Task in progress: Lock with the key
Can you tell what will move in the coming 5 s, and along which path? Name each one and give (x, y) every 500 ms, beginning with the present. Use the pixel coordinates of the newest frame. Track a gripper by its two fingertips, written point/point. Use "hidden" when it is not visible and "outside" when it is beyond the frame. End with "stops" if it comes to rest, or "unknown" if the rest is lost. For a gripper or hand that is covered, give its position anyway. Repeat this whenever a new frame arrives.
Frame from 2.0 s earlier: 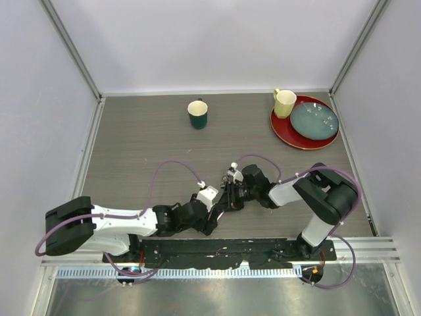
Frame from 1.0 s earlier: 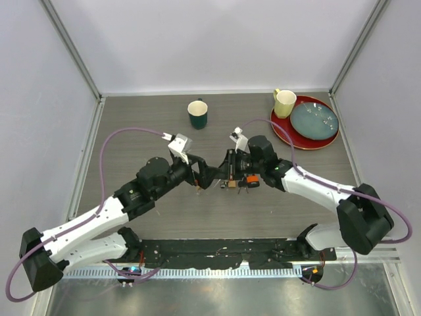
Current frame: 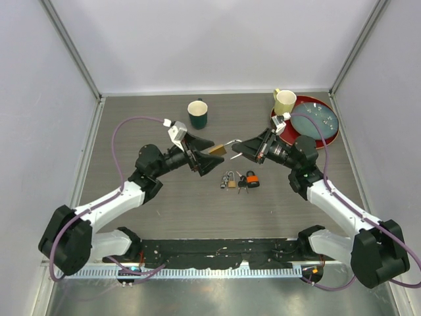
large brass padlock: (224, 150) (225, 151) (224, 158) (220, 164) (210, 163) stops
robot's left gripper: (213, 142)/(223, 157) (222, 151)/(223, 153) (223, 152)/(224, 155) (217, 164)/(218, 165) (205, 163)/(207, 165) stops
robot's right gripper: (233, 146)/(233, 146) (233, 144)/(233, 145) (233, 146)/(233, 148) (234, 149)/(244, 149) (234, 156)/(241, 154) (220, 162)/(226, 160) (220, 163)/(225, 161) (220, 160)/(226, 158) (222, 156)/(224, 155) (222, 157)/(230, 154) (220, 157)/(230, 151)

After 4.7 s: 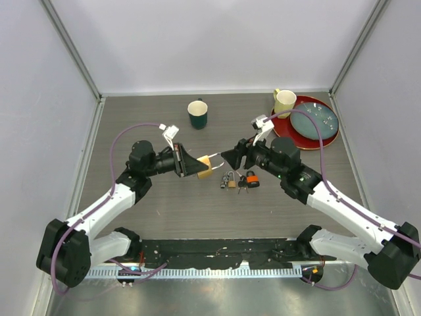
robot's right gripper: (222, 154)/(235, 147) (220, 156)/(228, 151) (220, 155)/(221, 154) (219, 161)/(221, 160) (217, 163)/(219, 162) (218, 163)/(220, 162) (217, 163)/(220, 163) (219, 162)/(222, 161) (220, 163)/(223, 163) (218, 162)/(221, 161) (216, 151)/(218, 150)

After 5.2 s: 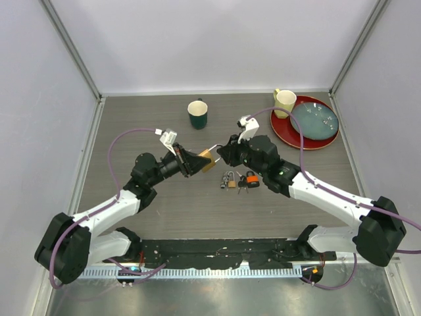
large brass padlock: (210, 158) (213, 158) (215, 158) (218, 161) (215, 161) (211, 156) (209, 149) (207, 143) stops
robot's left gripper: (209, 157)/(211, 159) (212, 157)/(213, 158) (215, 157)/(217, 158) (217, 161)/(219, 162) (212, 160)/(214, 161) (202, 155)/(204, 156) (200, 146)/(202, 147) (206, 143)/(207, 144) (206, 143)/(207, 144) (207, 143)/(207, 143) (196, 135)/(204, 144)
robot's right gripper: (215, 151)/(218, 150) (216, 152)/(219, 151) (218, 152)/(221, 152) (223, 157)/(226, 156) (221, 156)/(225, 154) (208, 155)/(225, 146) (217, 144)/(225, 141) (209, 139)/(212, 137) (204, 133)/(204, 133) stops

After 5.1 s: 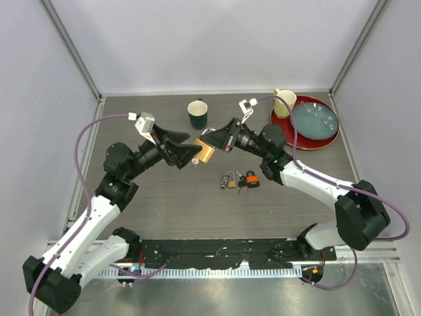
large brass padlock: (206, 147) (209, 145) (213, 142) (214, 141) (214, 140) (213, 141) (212, 144) (212, 146) (212, 147) (214, 145) (217, 140)
small silver key: (197, 160) (203, 159) (206, 156) (207, 155) (207, 154) (207, 155) (206, 158) (205, 160) (205, 161) (205, 164) (205, 168)
robot's left gripper: (189, 134)/(201, 145) (190, 156)/(202, 165) (202, 155)/(207, 160) (205, 153)/(207, 156) (209, 155)/(209, 156) (209, 157)/(209, 157) (208, 161)/(208, 161) (207, 162)/(207, 162) (207, 163)/(207, 163) (206, 168)/(206, 168) (205, 172)/(205, 172)
robot's right gripper: (201, 136)/(201, 136) (207, 133)/(208, 133) (209, 131)/(210, 131) (210, 131)/(210, 131) (210, 130)/(210, 130) (210, 130)/(211, 129) (209, 133)/(209, 133) (209, 134)/(209, 134) (209, 135)/(209, 135) (211, 134)/(211, 134) (215, 129)/(215, 128)

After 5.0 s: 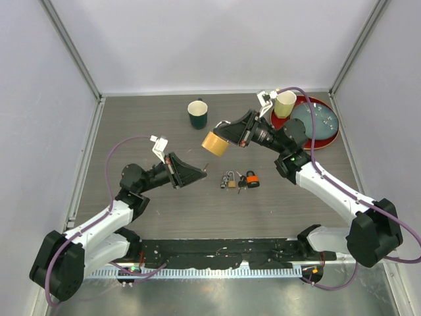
large brass padlock: (217, 140) (219, 146) (217, 156) (214, 165) (212, 170) (210, 176) stops
robot's right gripper: (215, 129)/(215, 128) (215, 135)/(215, 135) (211, 150)/(212, 150) (209, 158)/(210, 158) (206, 165)/(207, 165) (207, 171)/(208, 172) (206, 171)/(207, 171) (205, 172)/(210, 172) (203, 170)/(211, 170) (204, 165)/(214, 165) (210, 147)/(225, 145)

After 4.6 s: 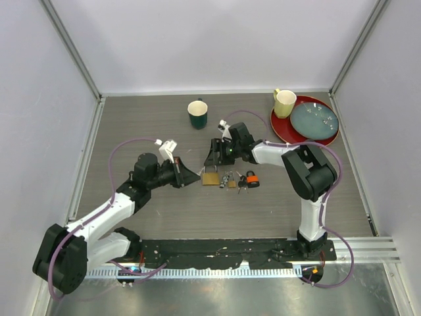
robot's left gripper: (199, 176)/(199, 176) (198, 176)/(199, 176) (197, 176)/(197, 176) (195, 177)/(195, 177) (197, 176)/(197, 176) (189, 173)/(204, 171) (189, 169)/(206, 166) (186, 167)/(203, 167) (168, 168)/(188, 169) (153, 170)/(171, 164) (149, 163)/(165, 155)
robot's right gripper: (205, 165)/(215, 164) (211, 142)/(226, 140) (217, 141)/(233, 139) (218, 147)/(233, 144) (217, 148)/(233, 144) (217, 148)/(233, 144) (217, 148)/(233, 145) (217, 151)/(234, 147) (220, 157)/(238, 155) (247, 144)/(266, 147) (265, 138)/(285, 144)

